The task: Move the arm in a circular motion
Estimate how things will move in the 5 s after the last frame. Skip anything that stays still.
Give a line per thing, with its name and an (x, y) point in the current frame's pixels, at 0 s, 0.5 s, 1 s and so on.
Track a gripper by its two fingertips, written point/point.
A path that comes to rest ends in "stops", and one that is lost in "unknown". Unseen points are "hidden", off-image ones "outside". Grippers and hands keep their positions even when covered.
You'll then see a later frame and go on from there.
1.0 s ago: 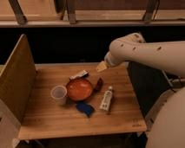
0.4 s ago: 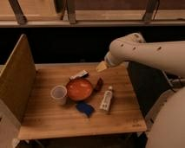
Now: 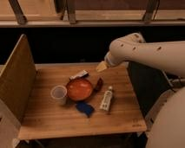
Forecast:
robot's right gripper: (99, 71)/(115, 61) (99, 71)/(115, 61) (97, 70)/(114, 59) (85, 71)/(99, 59) (73, 74)/(84, 60) (57, 83)/(65, 68) (73, 82)/(82, 67) (98, 75)/(113, 62) (92, 67)/(105, 53) (76, 72)/(86, 57) (74, 82)/(83, 64)

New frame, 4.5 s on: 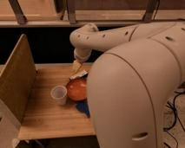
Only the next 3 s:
robot's right gripper: (76, 72)/(86, 57) (74, 82)/(83, 64) (95, 85)/(109, 69) (107, 74)/(124, 62) (81, 69)/(94, 57) (69, 83)/(80, 69) (86, 87)/(99, 75)

